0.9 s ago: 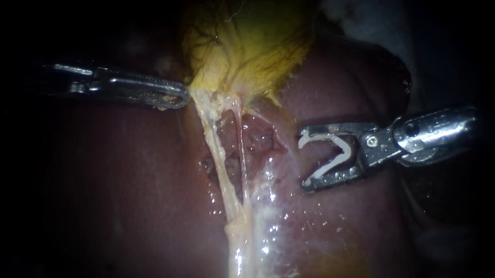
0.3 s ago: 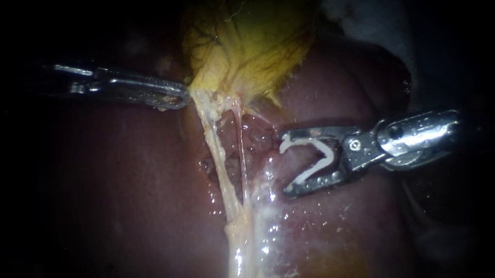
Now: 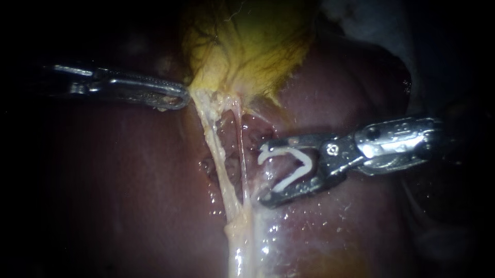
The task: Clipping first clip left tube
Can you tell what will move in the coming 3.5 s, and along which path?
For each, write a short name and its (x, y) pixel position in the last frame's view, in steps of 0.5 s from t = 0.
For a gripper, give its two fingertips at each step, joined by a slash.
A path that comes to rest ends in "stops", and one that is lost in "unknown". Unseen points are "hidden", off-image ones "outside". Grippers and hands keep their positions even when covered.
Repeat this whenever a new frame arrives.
white surgical clip: (288, 167) (266, 173) (251, 177) (240, 179) (229, 192) (218, 211) (221, 217) (220, 215)
right gripper: (261, 148)/(261, 202) (243, 159)/(243, 205) (228, 165)/(230, 207) (216, 168)/(220, 208) (204, 182)/(210, 220) (193, 202)/(200, 239) (195, 209)/(204, 244) (191, 218)/(195, 234)

